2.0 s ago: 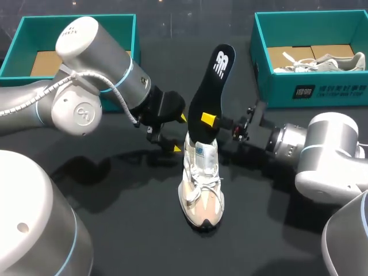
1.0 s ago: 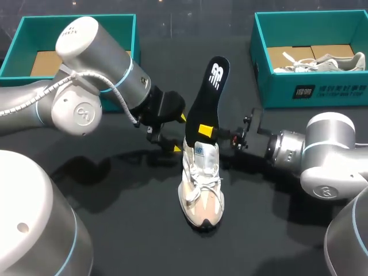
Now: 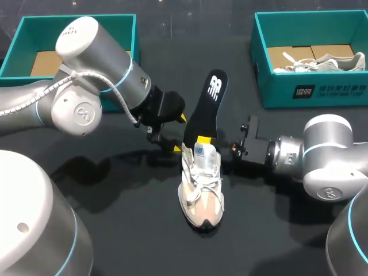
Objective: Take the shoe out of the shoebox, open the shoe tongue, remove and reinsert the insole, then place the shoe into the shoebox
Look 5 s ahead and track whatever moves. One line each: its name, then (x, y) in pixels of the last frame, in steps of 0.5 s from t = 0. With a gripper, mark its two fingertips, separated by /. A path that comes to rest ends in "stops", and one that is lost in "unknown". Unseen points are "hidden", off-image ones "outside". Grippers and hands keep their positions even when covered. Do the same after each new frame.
robot's right gripper: (197, 141)/(197, 141) (195, 143)/(195, 143) (195, 142)/(196, 142) (195, 141)/(196, 140) (194, 137)/(195, 136) (196, 135)/(197, 134) (196, 139)/(196, 139) (195, 145)/(196, 145) (192, 139)/(194, 137) (192, 132)/(193, 130) (194, 130)/(194, 130)

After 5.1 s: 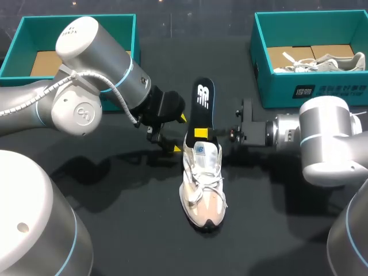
black insole: (202, 133) (202, 141) (203, 143) (203, 147) (203, 155) (205, 156) (206, 160) (206, 165) (206, 164) (206, 170) (207, 171)
robot's right gripper: (194, 133)/(194, 133) (193, 141)/(194, 141) (194, 127)/(194, 126) (194, 135)/(194, 135) (190, 139)/(191, 138) (192, 128)/(193, 127) (193, 135)/(193, 135) (190, 139)/(190, 138) (196, 129)/(197, 128) (196, 139)/(196, 139) (194, 137)/(195, 137)

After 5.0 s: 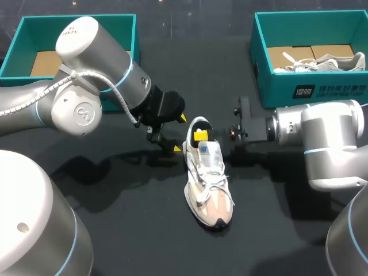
robot's left gripper: (182, 124)/(178, 150) (182, 124)/(178, 150) (182, 124)/(178, 150) (182, 124)/(178, 150) (182, 124)/(178, 150) (180, 122)/(175, 147) (170, 117)/(163, 143) (152, 107)/(141, 132) (127, 91)/(112, 115) (108, 76)/(91, 100) (103, 70)/(84, 94)
robot's right gripper: (194, 137)/(195, 137) (196, 133)/(196, 133) (193, 139)/(194, 139) (195, 130)/(195, 130) (195, 137)/(195, 137) (197, 132)/(201, 133) (203, 129)/(208, 130) (220, 124)/(225, 127) (239, 117)/(245, 121) (253, 107)/(261, 114) (246, 100)/(258, 106)

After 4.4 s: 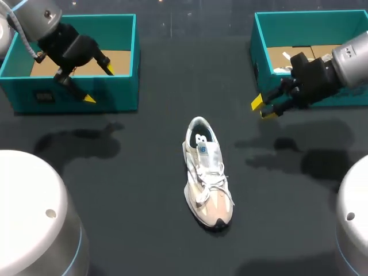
robot's left gripper: (110, 77)/(94, 102) (103, 71)/(84, 94) (103, 67)/(84, 90) stops
robot's right gripper: (251, 109)/(259, 115) (249, 100)/(260, 107) (243, 107)/(244, 108) (227, 111)/(227, 111) (218, 118)/(219, 118) (197, 120)/(197, 120) (192, 130)/(192, 130) (204, 142)/(204, 142) (204, 149)/(204, 149) (206, 145)/(206, 145) (211, 155)/(211, 155)

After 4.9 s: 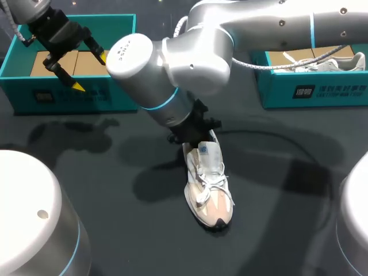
robot's right gripper: (210, 151)/(210, 151) (209, 154)/(209, 154) (215, 151)/(215, 151) (209, 155)/(209, 155) (200, 143)/(200, 143) (201, 153)/(201, 153) (197, 143)/(197, 142) (200, 153)/(200, 153) (203, 147)/(203, 147) (200, 149)/(207, 148) (196, 150)/(209, 148)

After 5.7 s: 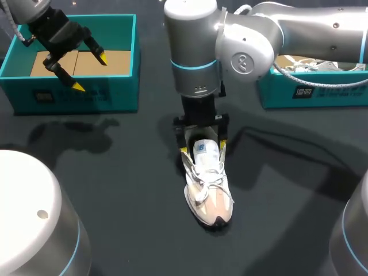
robot's right gripper: (187, 154)/(217, 149) (187, 153)/(218, 147) (190, 153)/(217, 149) (192, 152)/(214, 149) (191, 153)/(216, 149) (194, 155)/(217, 151) (194, 157)/(220, 153) (194, 160)/(221, 156) (194, 169)/(219, 166) (199, 181)/(213, 181) (205, 170)/(214, 169)

